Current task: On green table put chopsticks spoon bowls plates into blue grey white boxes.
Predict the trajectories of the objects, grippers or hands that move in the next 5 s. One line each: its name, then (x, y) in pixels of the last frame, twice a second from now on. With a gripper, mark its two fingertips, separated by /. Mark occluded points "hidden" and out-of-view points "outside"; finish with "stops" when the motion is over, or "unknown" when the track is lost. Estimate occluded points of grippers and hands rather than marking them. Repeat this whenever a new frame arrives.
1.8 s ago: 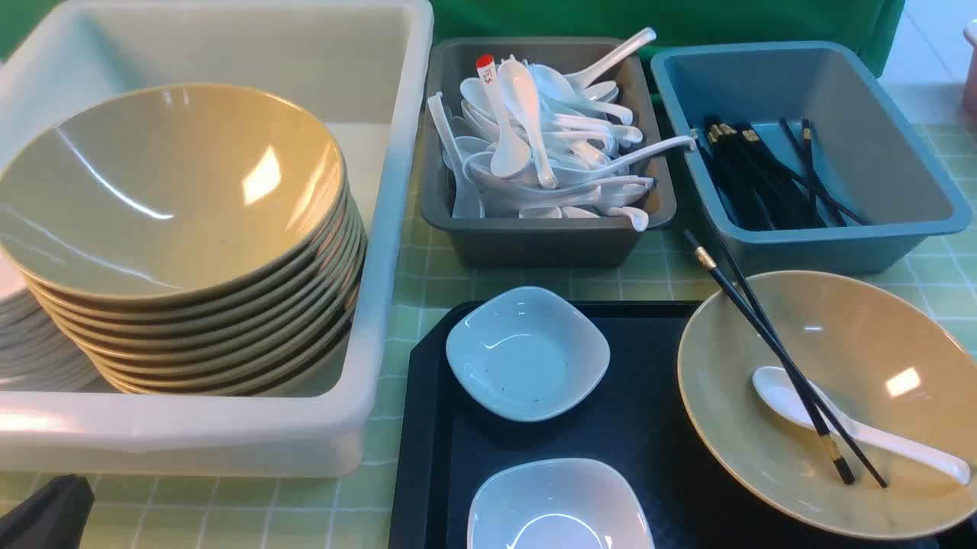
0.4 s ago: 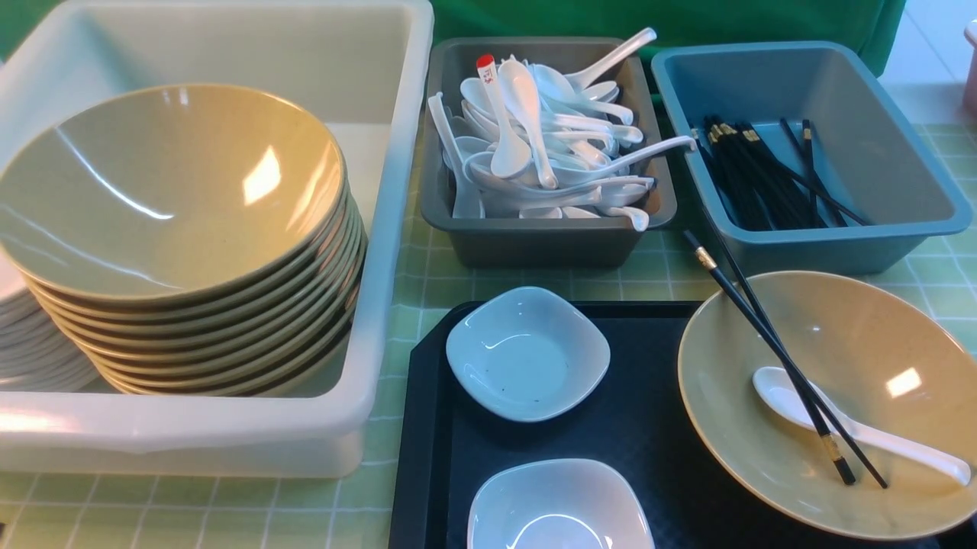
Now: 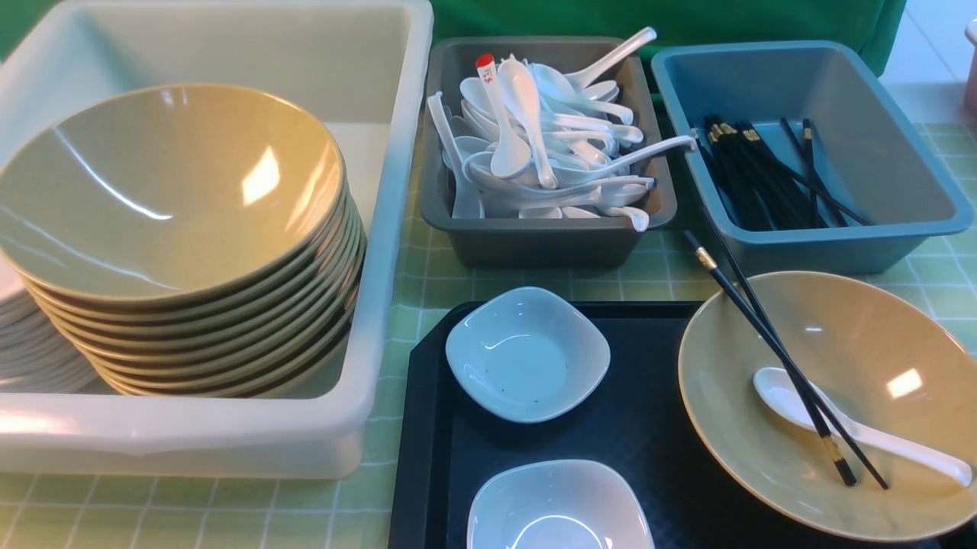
black chopstick with gold band: (785, 358) (785, 358) (785, 358) (785, 358) (801, 245) (815, 125) (794, 115) (757, 174) stops
black chopstick with gold band: (786, 364) (786, 364) (786, 364) (786, 364) (775, 360) (765, 355) (765, 355) (765, 355) (762, 356) (768, 304) (824, 100)
robot's left gripper: outside outside (183, 188)/(183, 188) (308, 266)/(308, 266) (306, 255)/(306, 255) (304, 245)/(304, 245) (306, 245)/(306, 245) (308, 258)/(309, 258) (311, 269)/(311, 269) (321, 280)/(322, 280) (321, 275)/(321, 275)
robot's right gripper: outside outside outside (758, 336)/(795, 309) (747, 316)/(752, 312) (823, 27)/(831, 26) (787, 90)/(802, 89) (826, 52)/(862, 30) (742, 360)/(767, 336) (755, 357)/(758, 353) (804, 58)/(810, 57)

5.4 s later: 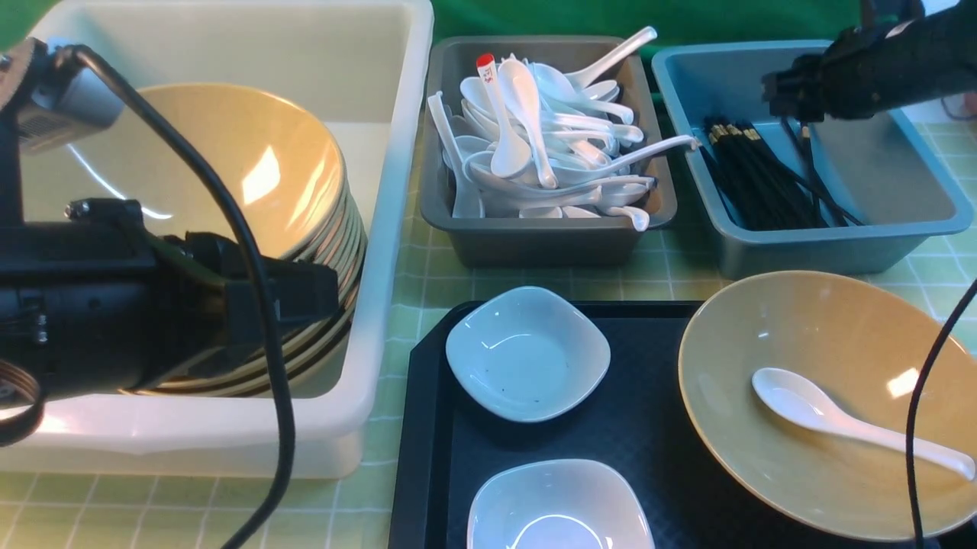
white soup spoon: (844, 419) (836, 387) (827, 354) (818, 322) (631, 118) (562, 67) (568, 98) stops
large tan bowl: (835, 406) (835, 406) (835, 406) (835, 406) (835, 406) (835, 406) (835, 406) (835, 406) (835, 406) (648, 237) (462, 67)
robot's left gripper: (323, 287)/(323, 287) (323, 301)/(323, 301) (326, 329)/(326, 329) (326, 331)/(327, 331) (325, 319)/(326, 319) (326, 325)/(326, 325) (338, 303)/(338, 304) (534, 309)/(566, 318) (661, 342)/(707, 344) (703, 302)/(706, 302) outside
robot's right gripper: (775, 105)/(798, 105) (781, 290)/(810, 274) (871, 467)/(904, 444) (858, 384)/(862, 382) (611, 80)/(615, 80) (578, 95)/(605, 91) outside (938, 250)/outside outside outside (946, 409)/(959, 382)

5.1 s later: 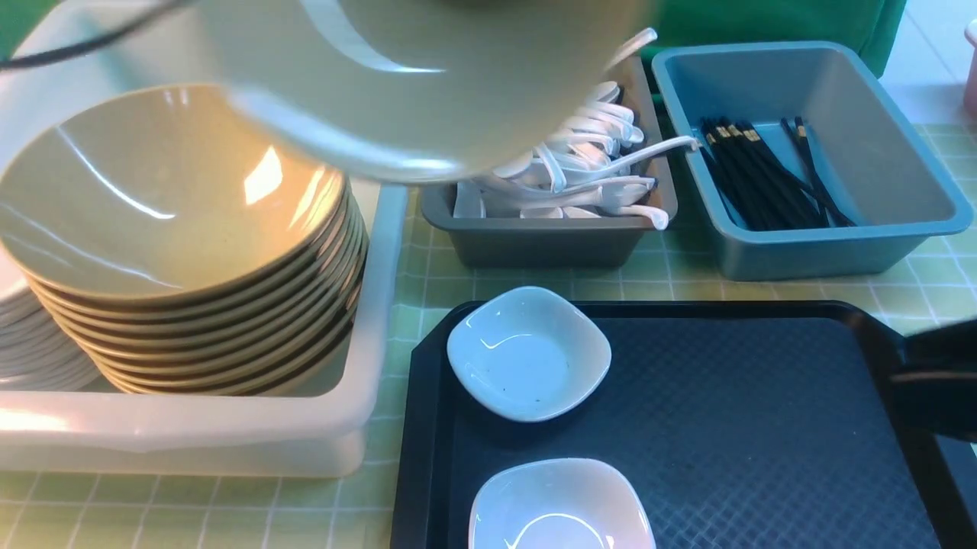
large tan bowl: (424, 34) (178, 160) (166, 176) stops
small white square dish: (527, 354) (527, 354) (527, 354) (524, 351) (517, 348) (516, 351) (572, 373) (765, 438) (779, 462) (788, 476) (788, 476)
robot's left gripper: outside (56, 161)/(58, 160) (1, 201)/(30, 183) outside/(20, 155) (19, 169)/(125, 172) (38, 171)/(139, 171) (37, 189)/(138, 189) (242, 186)/(308, 193) (468, 258)/(530, 269) (639, 348)/(700, 378) (711, 403)/(753, 424)
robot's right gripper: (917, 388)/(927, 359) (837, 359)/(847, 334) (739, 327)/(766, 310) (609, 363)/(652, 362) (587, 357)/(630, 364) (563, 331)/(594, 339) (620, 319)/(625, 319) (841, 445)/(846, 446) (844, 464)/(883, 467) (923, 357)/outside (923, 404)/outside

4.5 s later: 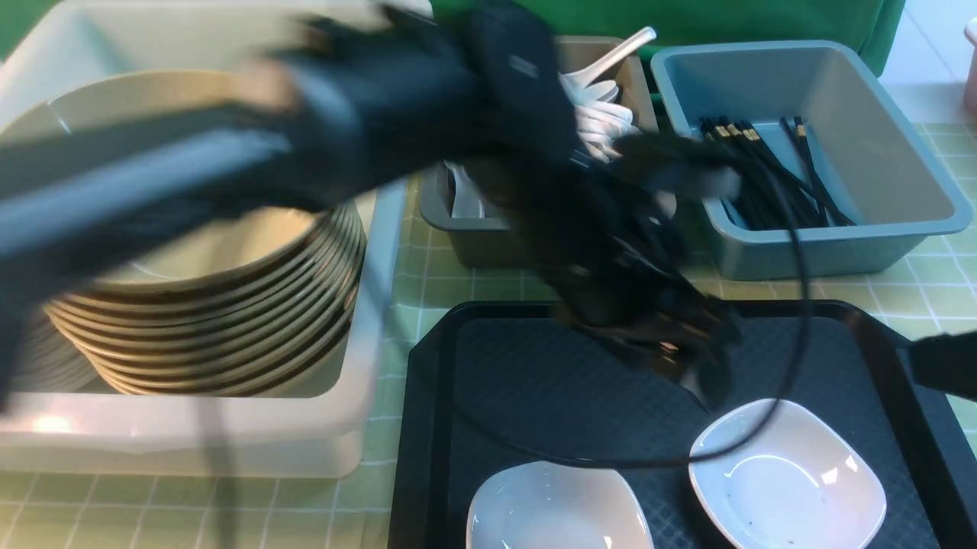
small white square dish: (788, 476) (788, 476) (783, 422) hidden (0, 69) hidden hidden hidden hidden hidden hidden
small white square dish: (559, 526) (559, 526) (559, 526) (559, 526) (559, 526) (559, 526) (559, 526) (559, 526) (559, 526) (559, 526) (509, 367)
robot's left gripper: (639, 348)/(700, 378) (711, 403)/(753, 424) (723, 361)/(725, 362) outside outside outside outside outside (515, 350)/(549, 402) (549, 429)/(560, 480) (547, 472)/(548, 474)
robot's right gripper: (923, 357)/outside (923, 404)/outside (927, 402)/outside (919, 138)/(922, 133) (734, 232)/(735, 229) (719, 246)/(720, 242) (721, 262)/(722, 257) (819, 280)/(822, 274) (868, 291)/(872, 282) (870, 302)/(874, 291) (853, 307)/(859, 294)

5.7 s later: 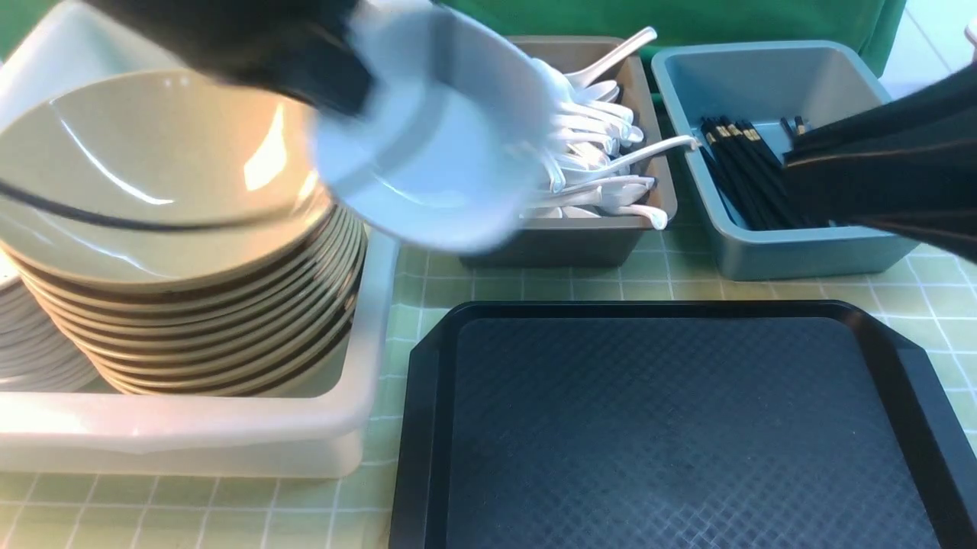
robot's left gripper: (347, 97)/(349, 97) outside outside outside outside/(18, 131) (191, 413)/(193, 414) (234, 392)/(234, 392) (185, 404)/(185, 404) (100, 512)/(100, 512) (82, 501)/(82, 501) (82, 501)/(82, 501)
robot's right gripper: (803, 175)/(809, 161) (712, 214)/(718, 203) (710, 214)/(717, 202) (711, 218)/(718, 205) (858, 188)/(873, 177) outside outside outside outside outside outside

